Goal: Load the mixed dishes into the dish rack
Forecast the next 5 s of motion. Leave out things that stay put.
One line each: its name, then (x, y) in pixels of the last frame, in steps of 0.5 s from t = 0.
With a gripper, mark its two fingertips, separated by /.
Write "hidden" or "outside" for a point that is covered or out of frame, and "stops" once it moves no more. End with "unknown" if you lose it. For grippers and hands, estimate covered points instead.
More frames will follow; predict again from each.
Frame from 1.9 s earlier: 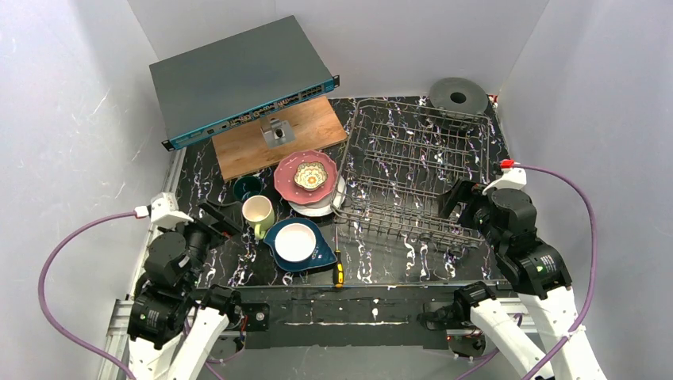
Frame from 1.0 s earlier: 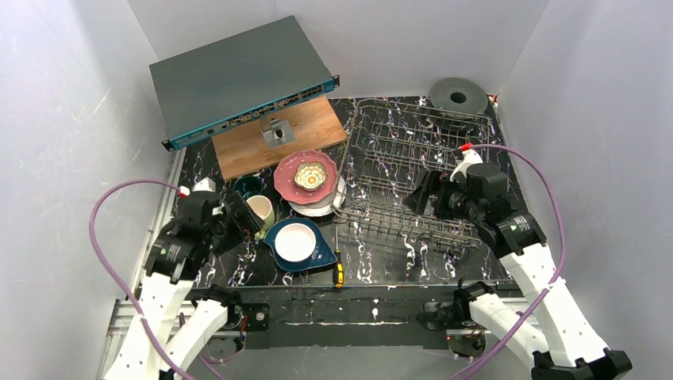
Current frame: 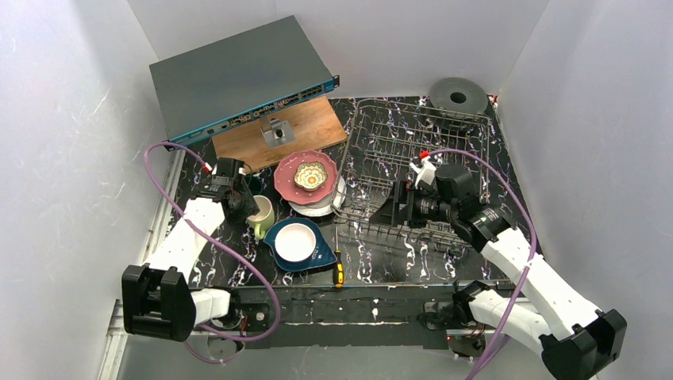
light green mug: (260, 214) (262, 215) (248, 203) (288, 195) (289, 190) (285, 196) (285, 198) (326, 187) (394, 169) (436, 154) (454, 142)
robot's left gripper: (244, 218)/(253, 214) (248, 220)/(248, 219) (233, 207)/(234, 206) (281, 201)/(281, 201) (284, 196)/(283, 196) (284, 200)/(284, 200) (283, 203)/(283, 202) (281, 226)/(283, 210) (273, 246)/(285, 227) stops
robot's right gripper: (370, 218)/(390, 220) (362, 224)/(383, 224) (356, 227)/(378, 227) (324, 240)/(337, 235) (312, 220)/(319, 215) (291, 222)/(296, 216) (284, 221)/(285, 220) (299, 217)/(302, 216) (367, 198)/(372, 199) (428, 170)/(433, 171) (450, 160)/(455, 161)

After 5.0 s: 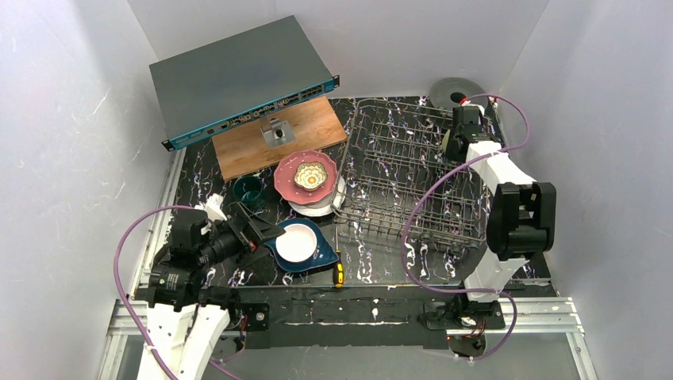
robot's left gripper: (269, 248)/(284, 231) (268, 249)/(283, 232) (268, 249)/(284, 232) (269, 248)/(285, 231) (270, 249)/(286, 231) (270, 254)/(286, 237) (244, 231)/(269, 219) (248, 193)/(273, 192) (249, 186)/(267, 188) (255, 184)/(262, 185) (258, 191)/(268, 193)
robot's right gripper: (454, 155)/(458, 156) (453, 148)/(458, 149) (459, 150)/(464, 151) (458, 151)/(462, 152) (455, 143)/(471, 147) (446, 144)/(463, 151) (388, 173)/(405, 173) (387, 196)/(404, 194) (391, 209)/(408, 206) stops

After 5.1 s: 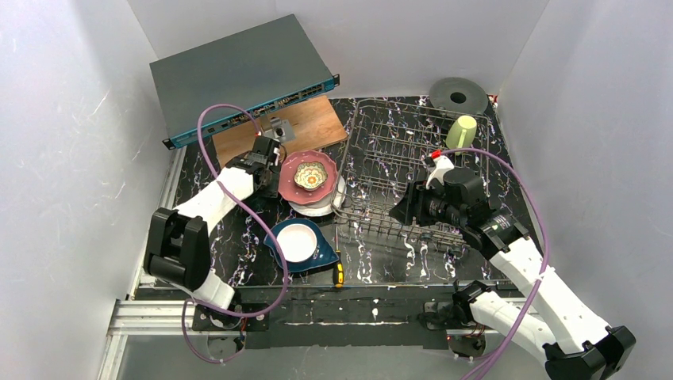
dark teal mug: (256, 192) (256, 194) (256, 196) (248, 203) (284, 208) (309, 205) (309, 199) (304, 196) (302, 195) (302, 193) (318, 188)
robot's left gripper: (258, 192)/(268, 193) (259, 195)/(266, 197) (264, 201)/(264, 201) (259, 196)/(260, 196) (294, 208)/(294, 208) (306, 196)/(306, 196) (301, 196)/(301, 196) (297, 195)/(297, 195) (296, 194)/(296, 194) (294, 196)/(294, 196) (296, 214)/(297, 212)
robot's right gripper: (390, 211)/(406, 210) (389, 212)/(405, 210) (389, 215)/(404, 213) (375, 219)/(390, 217) (345, 239)/(359, 235) (331, 238)/(340, 230) (316, 227)/(322, 223) (306, 220)/(312, 220) (301, 216)/(307, 218) (304, 215)/(306, 216) (327, 207)/(330, 207)

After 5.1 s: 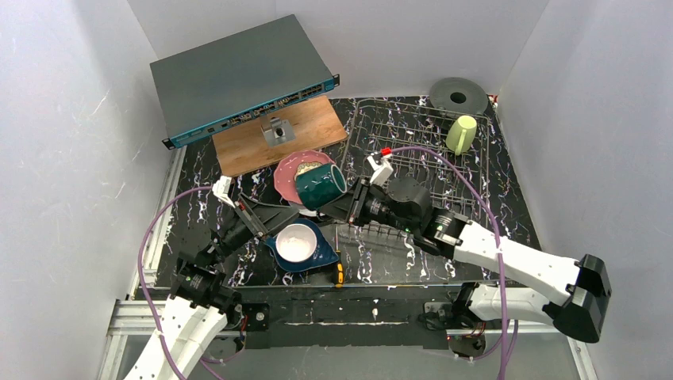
dark teal mug: (321, 187) (356, 167) (392, 146) (416, 135) (425, 135) stops
robot's left gripper: (297, 213)/(297, 210) (294, 221)/(298, 216) (291, 227)/(297, 222) (285, 233)/(295, 227) (284, 235)/(294, 229) (283, 237)/(293, 230) (282, 237)/(293, 230) (281, 239)/(292, 231) (278, 242)/(289, 234) (277, 244)/(289, 236) (278, 248)/(290, 238)
robot's right gripper: (321, 208)/(324, 209) (371, 189)/(375, 190) (409, 159)/(414, 159) (420, 146)/(425, 147) (431, 141)/(435, 142) (430, 143)/(435, 143) (430, 142)/(434, 143) (427, 141)/(432, 141) (422, 133)/(436, 134) (419, 126)/(447, 131) (377, 161)/(407, 159)

